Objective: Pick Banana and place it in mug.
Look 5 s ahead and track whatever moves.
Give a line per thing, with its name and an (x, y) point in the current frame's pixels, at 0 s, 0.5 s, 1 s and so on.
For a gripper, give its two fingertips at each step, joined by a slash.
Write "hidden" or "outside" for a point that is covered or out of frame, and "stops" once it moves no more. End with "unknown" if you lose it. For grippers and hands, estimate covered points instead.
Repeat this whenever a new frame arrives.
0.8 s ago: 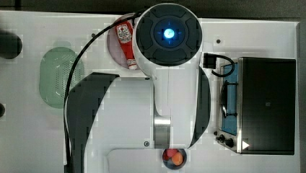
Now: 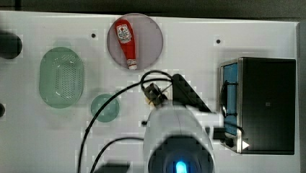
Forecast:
peeled yellow banana: (156, 99) (156, 99) (156, 99) (157, 99) (156, 99) (155, 99) (156, 97) hidden (94, 113) (97, 109) (103, 110)
gripper: (178, 121)/(157, 95) (170, 117)/(155, 99) (169, 108)/(156, 92) (167, 115)/(155, 101) (163, 106)/(159, 100) (163, 102)/(158, 96) (163, 105)/(155, 97) (118, 111)/(109, 102) (82, 120)/(76, 112) (93, 117)/(87, 110) (94, 122)/(87, 110)

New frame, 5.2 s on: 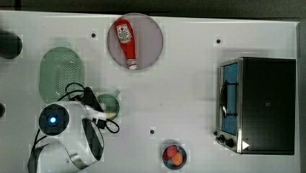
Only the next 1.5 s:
gripper: (96, 122)/(87, 104) (103, 121)/(93, 101) (129, 110)/(113, 81) (186, 119)/(168, 87)

